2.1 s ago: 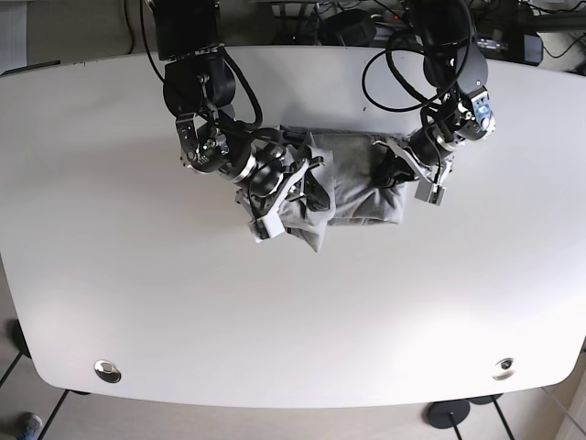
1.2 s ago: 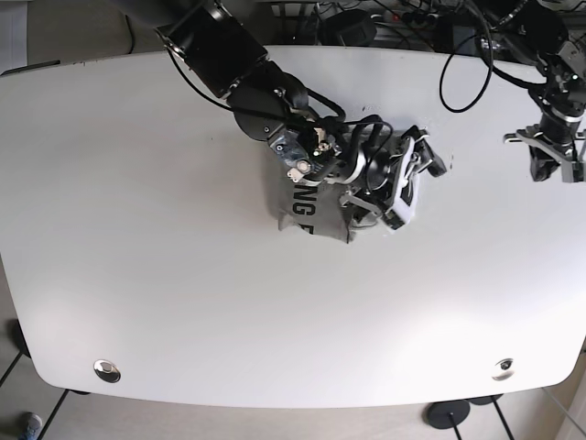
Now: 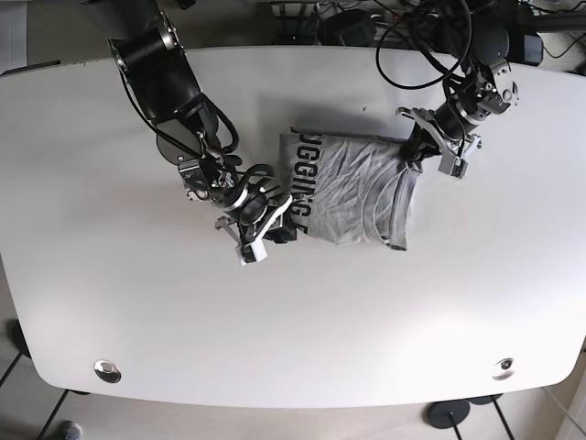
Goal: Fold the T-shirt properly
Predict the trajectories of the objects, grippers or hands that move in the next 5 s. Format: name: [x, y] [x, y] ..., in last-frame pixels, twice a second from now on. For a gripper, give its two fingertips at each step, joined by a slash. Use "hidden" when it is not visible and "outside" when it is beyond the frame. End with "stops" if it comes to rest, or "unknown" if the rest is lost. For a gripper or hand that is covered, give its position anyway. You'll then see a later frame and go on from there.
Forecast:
grey printed T-shirt: [349, 188] [356, 204] [372, 204] [455, 189] [555, 171] [564, 166] [574, 160] stops
robot's left gripper: [416, 160]/[415, 159] [417, 241]/[415, 241] [398, 248]/[376, 233] [403, 214]/[376, 206] [563, 165]/[540, 160] outside/[564, 191] [452, 190]/[423, 168] [486, 174]/[457, 166] [460, 158]/[426, 148] [447, 163]/[412, 149] [448, 162]/[413, 148]
robot's right gripper: [290, 236]/[284, 238] [295, 189]/[290, 192] [336, 163]/[331, 166] [308, 174]/[302, 177] [298, 187]/[292, 190] [288, 178]/[282, 182] [261, 182]/[254, 185] [251, 156]/[244, 158] [231, 152]/[219, 155] [255, 182]/[209, 191] [237, 186]/[234, 187]

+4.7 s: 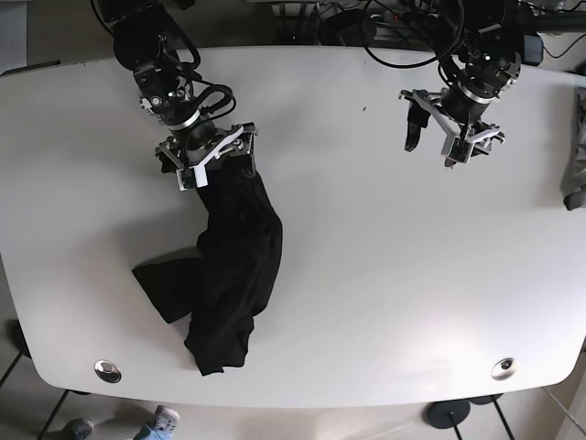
black T-shirt: [223, 264] [226, 267] [283, 301] [331, 329] [346, 335] [346, 333] [333, 335] [304, 340] [268, 342] [239, 343] [240, 340]
robot's left gripper: [448, 163]/[413, 149] [452, 165]/[417, 150] [447, 172]/[418, 160] [437, 184]/[409, 171] [417, 218]/[380, 205] [365, 230]/[328, 213] [363, 221]/[351, 216] [366, 229]/[365, 229] [431, 320]/[430, 320] [399, 320]/[365, 301] [331, 237]/[301, 211]
robot's right gripper: [249, 176]/[206, 182] [251, 199]/[248, 200] [357, 358]/[353, 361] outside outside outside outside outside outside outside outside

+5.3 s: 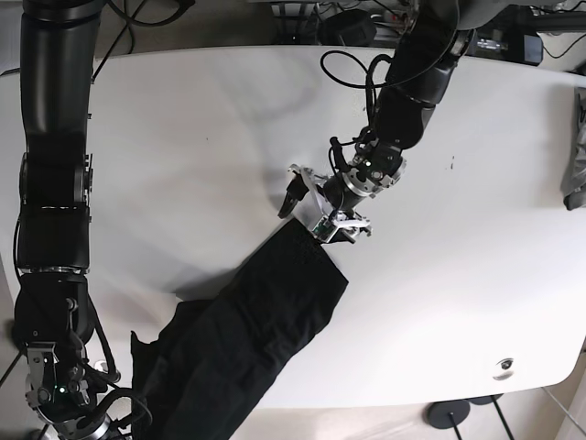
black T-shirt: [240, 339] [242, 345] [246, 348] [281, 374] [295, 339] [301, 287] [308, 236] [308, 232] stops
robot's left gripper: [318, 250]/[288, 226] [313, 266]/[288, 246] [331, 262]/[330, 261] [453, 380]/[452, 380] outside [492, 294]/[491, 293] [515, 215]/[513, 214] [517, 206]/[515, 205] [514, 199]/[513, 199] [514, 201]/[513, 200] [510, 202]/[508, 202]
robot's right gripper: outside outside outside outside outside [133, 276]/[131, 275] [158, 196]/[129, 189] [247, 146]/[200, 168] [285, 133]/[262, 165] [259, 153]/[257, 155] [271, 134]/[243, 160]

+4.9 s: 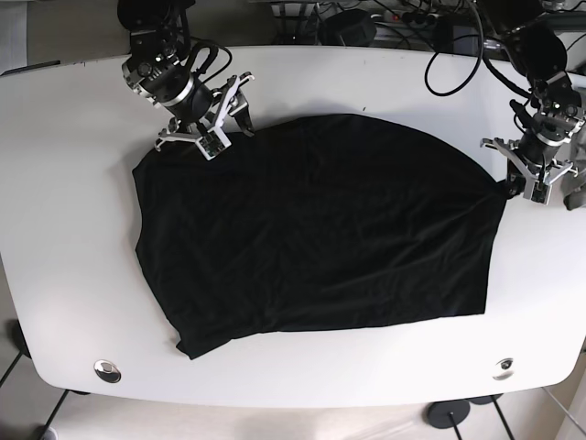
black T-shirt: [308, 229] [308, 229] [307, 228] [305, 223] [301, 214] [300, 210] [300, 210] [311, 186] stops
robot's left gripper: [514, 201]/[513, 200] [510, 202]/[509, 201] [510, 202]/[509, 201] [511, 201]/[509, 201] [513, 203]/[512, 202] [518, 202]/[517, 201] [518, 202]/[517, 201] [532, 169]/[531, 169] [533, 174]/[532, 174] [531, 172]/[529, 172] [529, 172]/[527, 172]
robot's right gripper: [249, 136]/[222, 154] [287, 132]/[263, 159] [287, 143]/[285, 145] [255, 106]/[253, 107] [204, 60]/[202, 61] [194, 93]/[162, 93] [213, 97]/[201, 95] [189, 75]/[188, 75] [194, 82]/[192, 83] [186, 78]/[156, 75] [224, 74]/[198, 74]

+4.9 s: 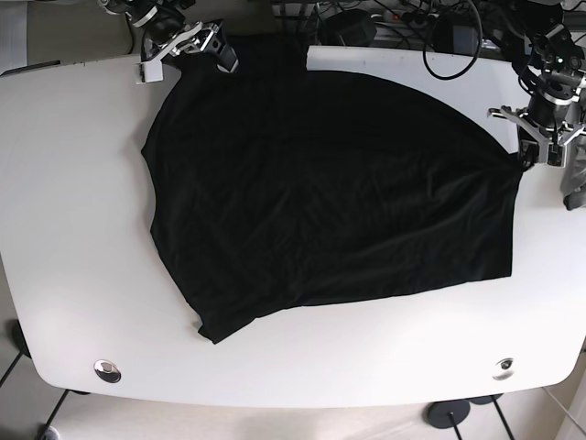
black T-shirt: [313, 182] [310, 181] [309, 194] [310, 209] [310, 216] [309, 215] [311, 219] [309, 217] [309, 217] [309, 197] [309, 177]
robot's left gripper: [529, 172]/[527, 172] [529, 172]/[528, 172] [538, 177]/[536, 177] [533, 215]/[532, 215] [533, 219]/[505, 218] [527, 201]/[505, 199] [528, 197]/[506, 195] [529, 192]/[507, 190] [541, 194]/[512, 192] [534, 183]/[507, 184] [498, 184]/[494, 183]
robot's right gripper: [226, 72]/[197, 72] [200, 72]/[199, 72] [197, 99]/[196, 99] [185, 166]/[184, 166] [201, 159]/[158, 165] [220, 117]/[181, 118] [206, 141]/[205, 141] [175, 139]/[143, 139] [161, 132]/[127, 133] [163, 134]/[159, 134] [162, 134]/[158, 134]

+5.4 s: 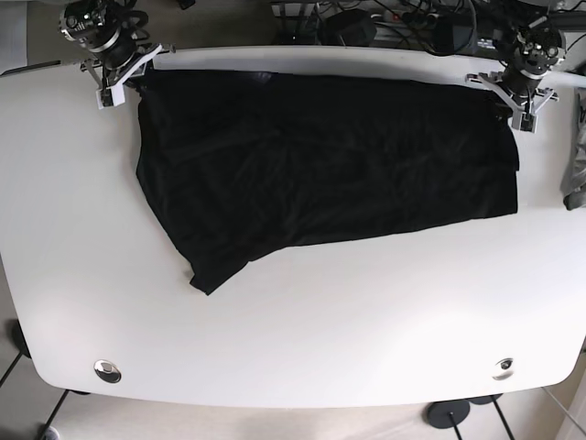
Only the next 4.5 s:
black T-shirt: [309, 160] [311, 150] [310, 150] [310, 150] [310, 150] [310, 152] [309, 157] [308, 162] [315, 137] [317, 116]
robot's left gripper: [500, 127]/[498, 127] [520, 120]/[497, 114] [533, 190]/[507, 183] [516, 232]/[490, 228] [513, 229]/[487, 225] [528, 213]/[490, 216] [507, 221]/[505, 221] [516, 230]/[514, 230] [518, 220]/[517, 220] [522, 176]/[518, 176]
robot's right gripper: [149, 92]/[145, 92] [160, 77]/[135, 79] [141, 149]/[103, 151] [182, 233]/[149, 239] [199, 240]/[193, 241] [197, 239]/[194, 240] [189, 242]/[186, 242] [156, 253]/[153, 254] [158, 180]/[154, 181] [170, 110]/[157, 113]

